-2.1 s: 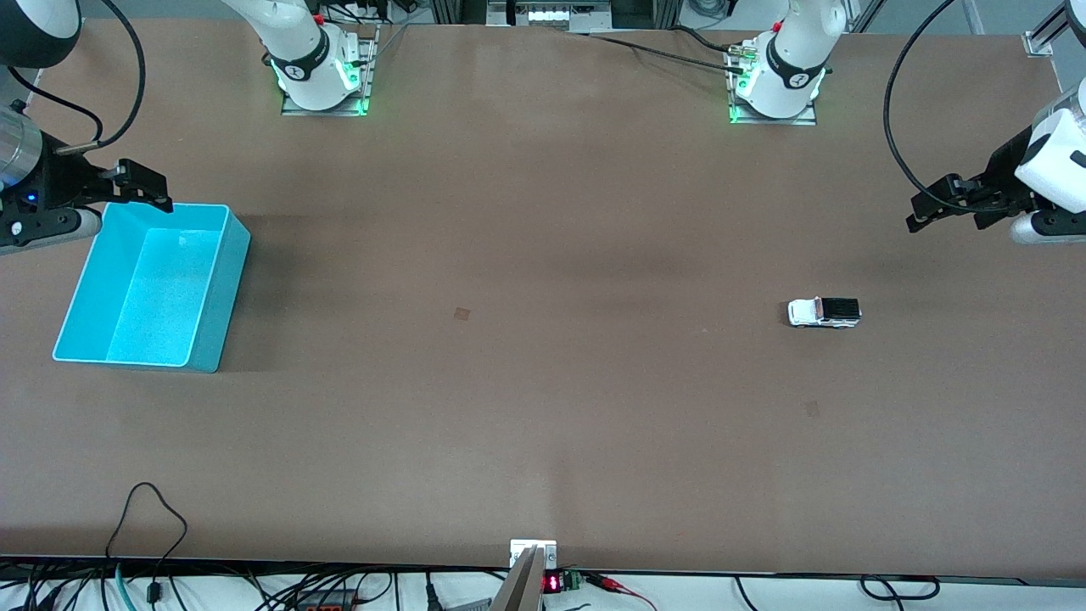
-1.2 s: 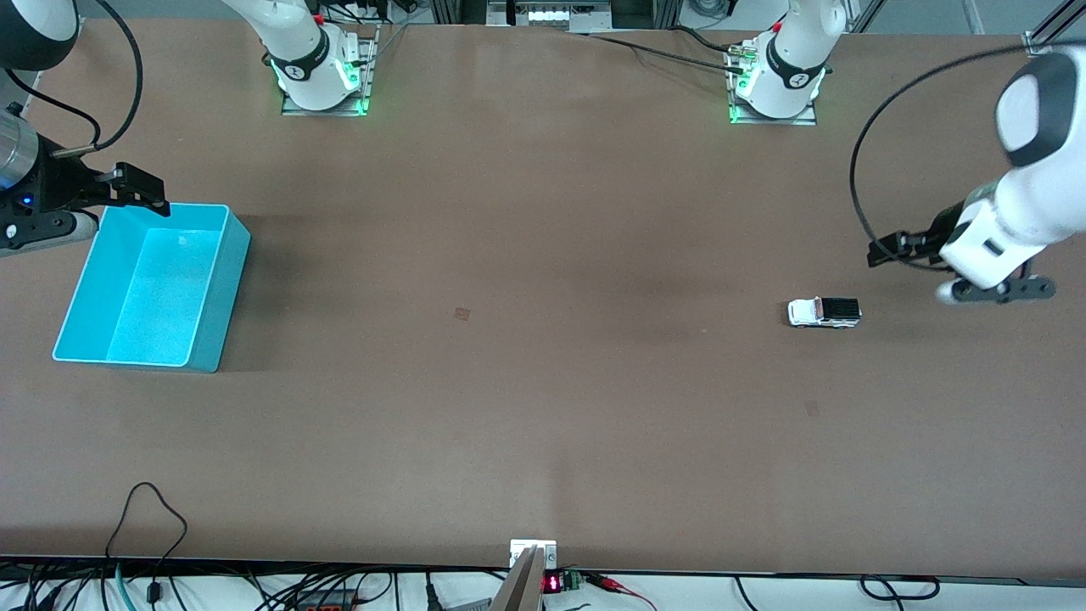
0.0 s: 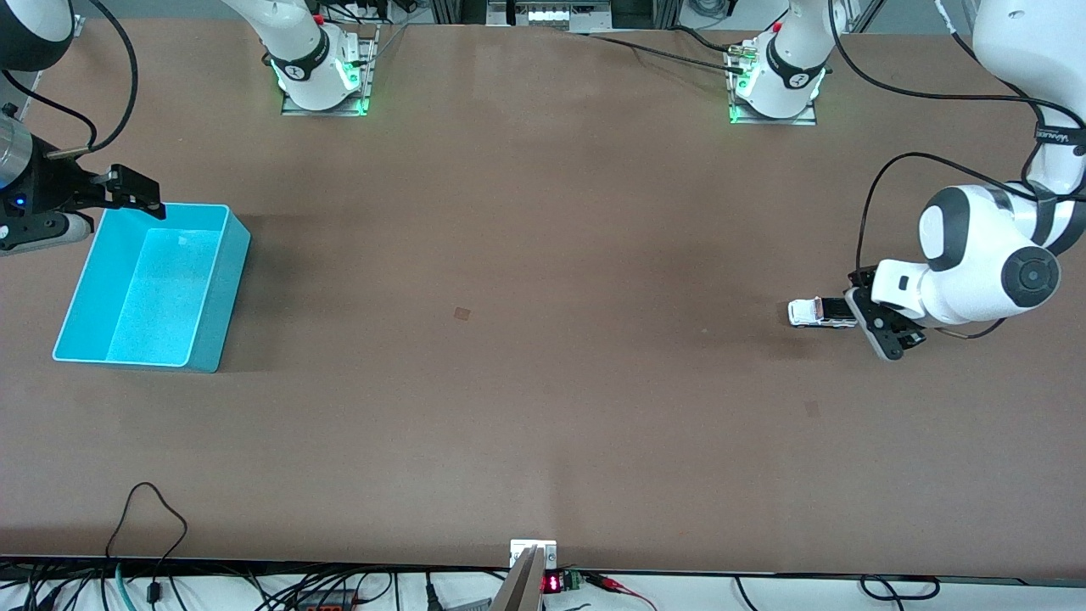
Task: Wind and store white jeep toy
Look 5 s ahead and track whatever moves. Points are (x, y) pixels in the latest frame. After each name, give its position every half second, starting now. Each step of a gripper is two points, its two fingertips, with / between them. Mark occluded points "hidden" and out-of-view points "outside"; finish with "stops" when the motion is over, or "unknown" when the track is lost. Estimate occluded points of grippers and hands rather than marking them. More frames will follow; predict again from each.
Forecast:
white toy jeep: (823, 312) (823, 312) (823, 312) (823, 312) (823, 312) (824, 311) (829, 312) (836, 314) (837, 313) (839, 312) (850, 312)
robot's left gripper: (846, 292)/(869, 334) (831, 286)/(837, 331) (833, 285)/(835, 329) (832, 290)/(833, 331) (829, 291)/(830, 328) (828, 300)/(828, 322) (831, 301)/(833, 324) (842, 302)/(845, 325) (841, 301)/(842, 324) (841, 302)/(843, 324) (852, 301)/(854, 323)

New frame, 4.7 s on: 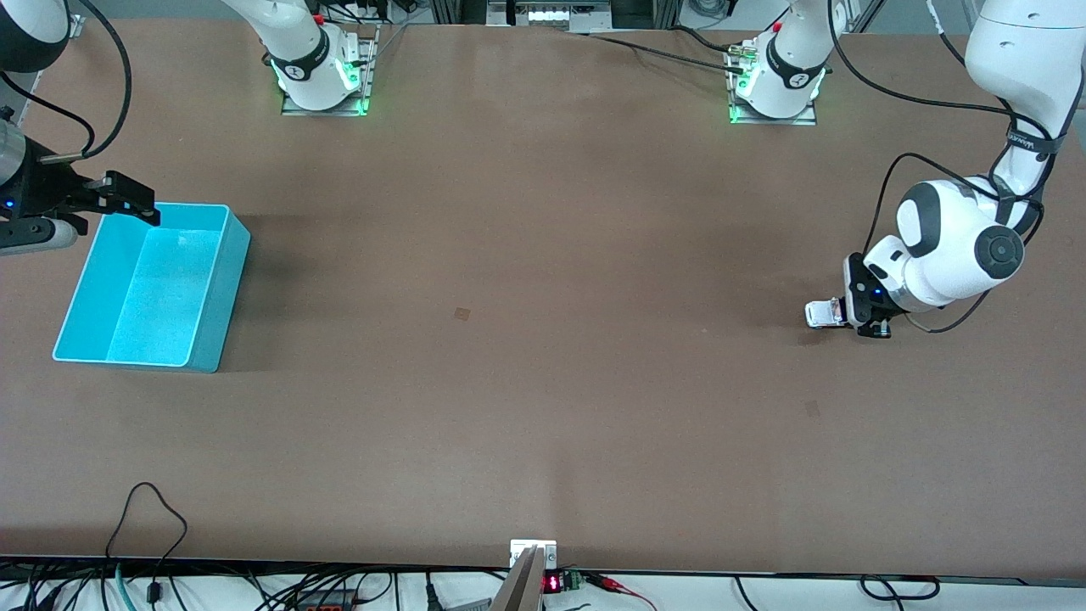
white toy jeep: (840, 312) (857, 312) (879, 312) (901, 312) (919, 312) (902, 312) (848, 312) (755, 313) (653, 314) (565, 315) (478, 316)
robot's left gripper: (844, 301)/(847, 324) (861, 301)/(864, 323) (885, 301)/(888, 323) (908, 301)/(912, 323) (925, 301)/(928, 323) (909, 297)/(910, 339) (917, 289)/(913, 334) (876, 297)/(865, 341) (865, 305)/(855, 349) (830, 303)/(831, 349) (820, 308)/(843, 354)
robot's right gripper: (89, 228)/(155, 220) (89, 228)/(156, 220) (89, 228)/(156, 220) (89, 228)/(156, 220) (90, 228)/(156, 220) (90, 228)/(156, 220) (90, 228)/(156, 220) (90, 228)/(156, 220) (92, 229)/(158, 221) (97, 230)/(163, 221) (133, 241)/(195, 229)

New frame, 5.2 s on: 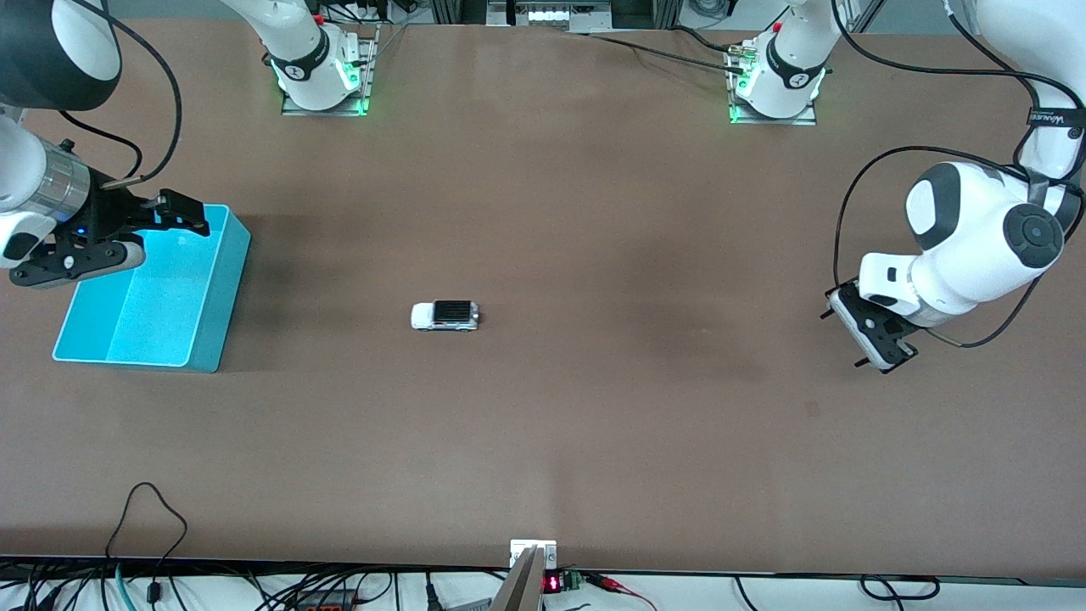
white toy jeep: (445, 316) (399, 316) stops
robot's left gripper: (825, 317)/(857, 361) (842, 331)/(889, 358) (879, 321)/(935, 331) (902, 300)/(964, 300) (917, 287)/(978, 285) (920, 276)/(982, 274) (917, 252)/(979, 251) (934, 233)/(997, 232) (923, 234)/(986, 233) stops
robot's right gripper: (144, 244)/(204, 230) (165, 248)/(219, 222) (203, 240)/(247, 203) (287, 258)/(316, 210) (342, 273)/(358, 227) (367, 291)/(373, 247) (390, 309)/(391, 266) (399, 318)/(399, 276) (400, 323)/(400, 282) (400, 324)/(400, 291) (399, 320)/(400, 298)

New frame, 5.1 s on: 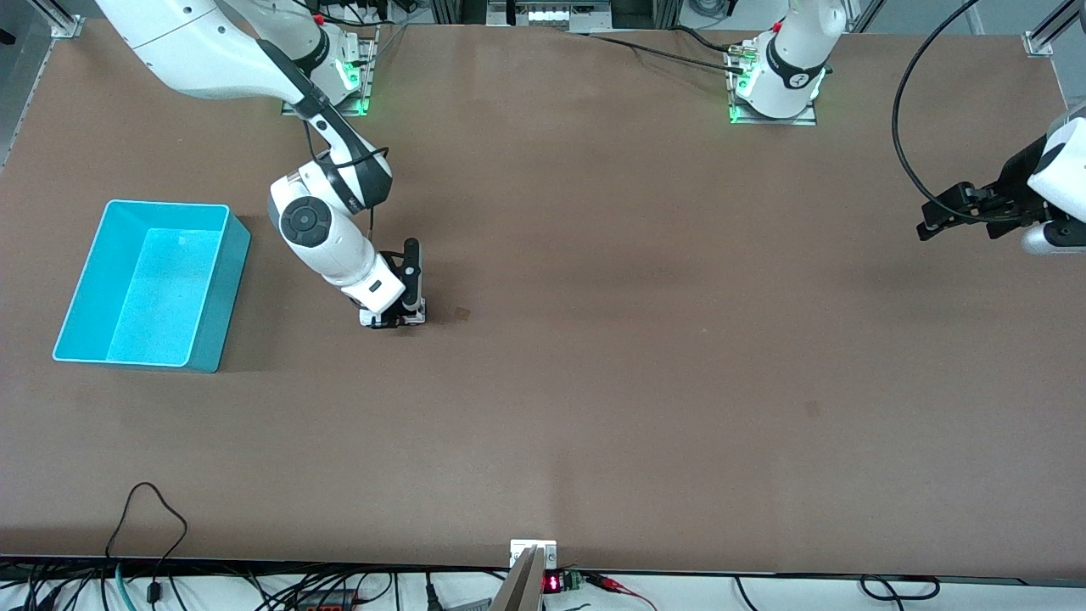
white toy jeep: (392, 312) (335, 321) (227, 302) (148, 287) (139, 280) (155, 273) (172, 267) (180, 262) stops
robot's right gripper: (397, 322)/(398, 300) (322, 330)/(335, 308) (210, 305)/(233, 288) (119, 288)/(148, 276) (134, 281)/(161, 275) (158, 269)/(182, 267) stops

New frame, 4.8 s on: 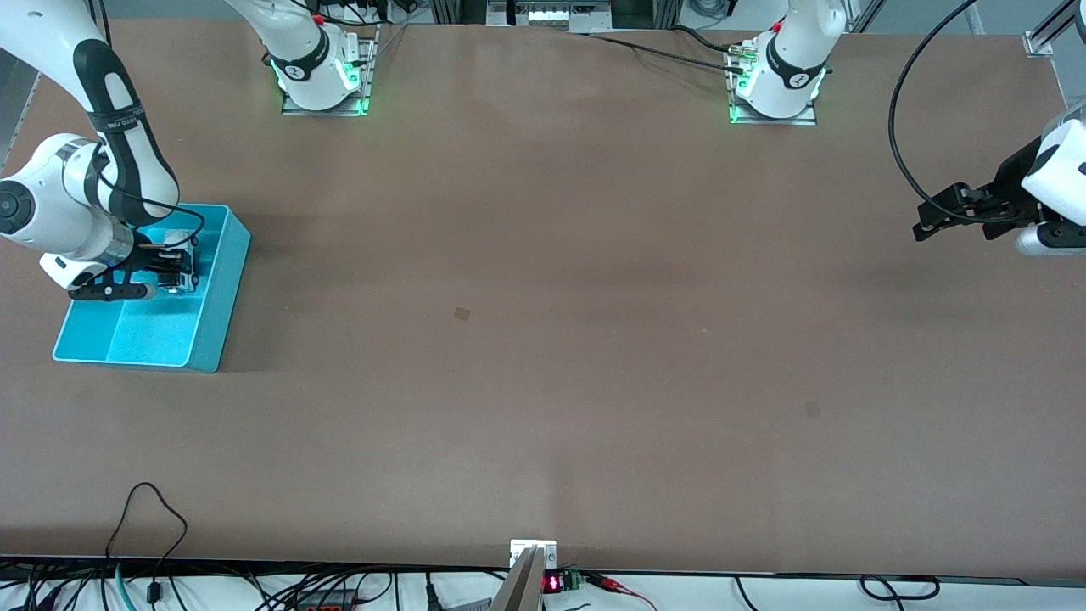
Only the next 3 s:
robot's right gripper: (162, 269)/(185, 268) (150, 268)/(193, 267) (123, 283)/(173, 279) (63, 284)/(127, 274) (73, 228)/(142, 209) (99, 214)/(168, 201) unknown

